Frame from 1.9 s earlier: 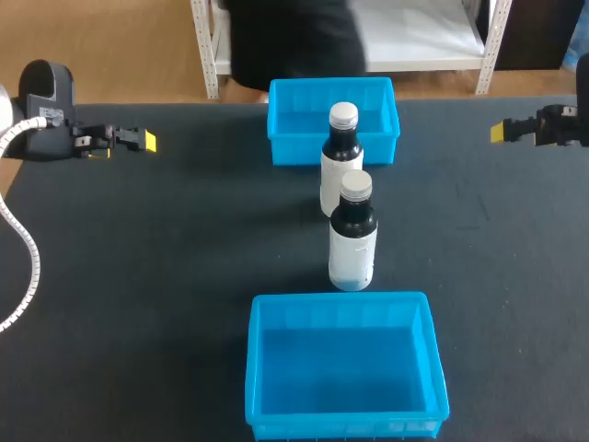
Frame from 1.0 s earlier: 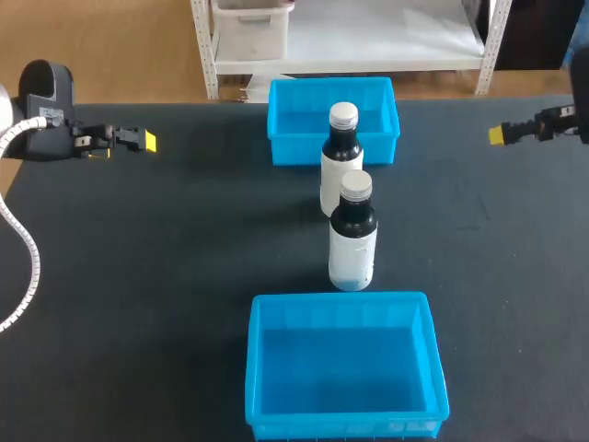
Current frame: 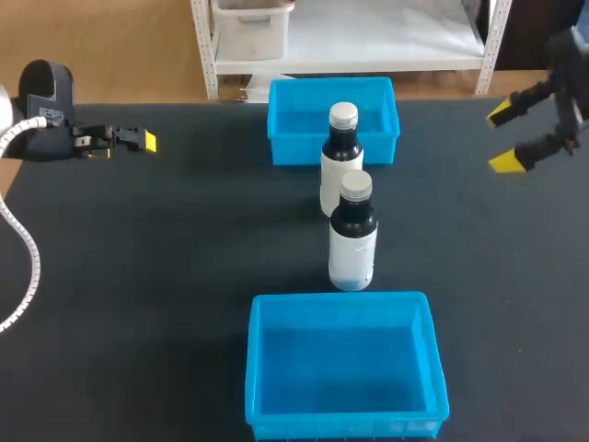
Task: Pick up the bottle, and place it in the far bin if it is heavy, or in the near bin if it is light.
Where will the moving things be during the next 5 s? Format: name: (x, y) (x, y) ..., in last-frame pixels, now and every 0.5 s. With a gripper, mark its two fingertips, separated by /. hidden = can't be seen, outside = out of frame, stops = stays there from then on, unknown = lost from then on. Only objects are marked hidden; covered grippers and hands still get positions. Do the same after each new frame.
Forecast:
dark bottle with white label and cap: (353, 234) (353, 234) (353, 234) (353, 234) (353, 234) (353, 234) (354, 234) (377, 214) (431, 186) (471, 165) (447, 169)
robot's right gripper: (493, 165)/(491, 124) (463, 196)/(452, 154) (413, 218)/(403, 175) (377, 226)/(366, 185) (351, 233)/(343, 192) (347, 225)/(342, 194) (347, 217)/(343, 198) (365, 196)/(363, 177) (423, 164)/(426, 147) (468, 143)/(471, 125) (450, 140)/(447, 119)

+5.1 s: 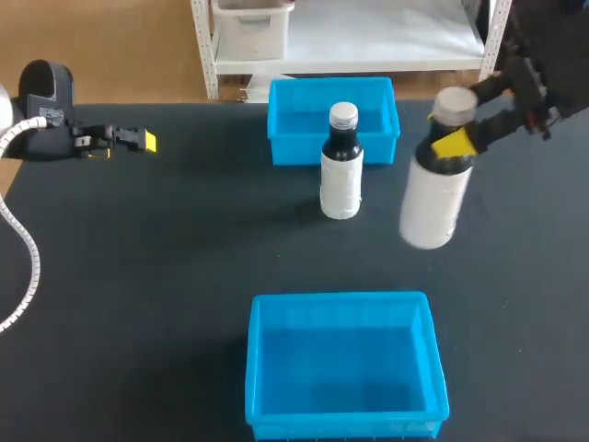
dark bottle with white label and cap: (439, 171) (372, 232) (328, 275) (299, 310) (294, 319) stops
robot's right gripper: (435, 148)/(430, 126) (368, 213)/(355, 187) (324, 259)/(307, 234) (296, 297)/(277, 273) (291, 306)/(273, 283) (295, 307)/(277, 283) (324, 304)/(293, 258) (394, 213)/(387, 174) (414, 151)/(418, 114) (378, 139)/(378, 105) (363, 144)/(355, 113)

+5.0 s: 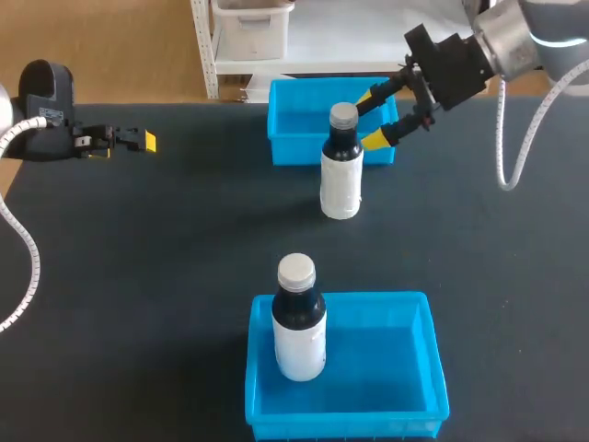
dark bottle with white label and cap: (341, 164) (341, 164) (341, 164) (347, 159) (352, 155) (390, 149) (436, 138) (465, 103) (456, 60) (389, 40) (342, 52)
robot's right gripper: (363, 144)/(355, 113) (342, 155)/(335, 124) (335, 147)/(330, 127) (336, 145)/(332, 131) (345, 133)/(341, 119) (375, 123)/(373, 108) (432, 117)/(431, 103) (471, 80)/(475, 66) (449, 36)/(453, 20) (380, 15)/outside (332, 29)/(334, 14)

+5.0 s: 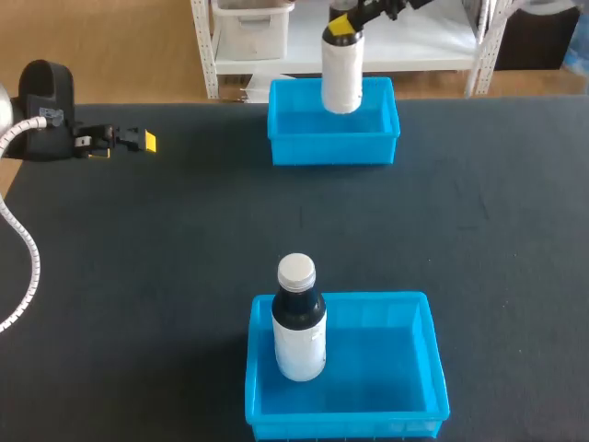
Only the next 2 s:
dark bottle with white label and cap: (342, 52) (325, 63) (310, 76) (304, 88) (305, 94)
robot's right gripper: (332, 29)/(334, 14) (312, 42)/(314, 28) (298, 56)/(301, 42) (293, 67)/(297, 54) (291, 76)/(296, 62)

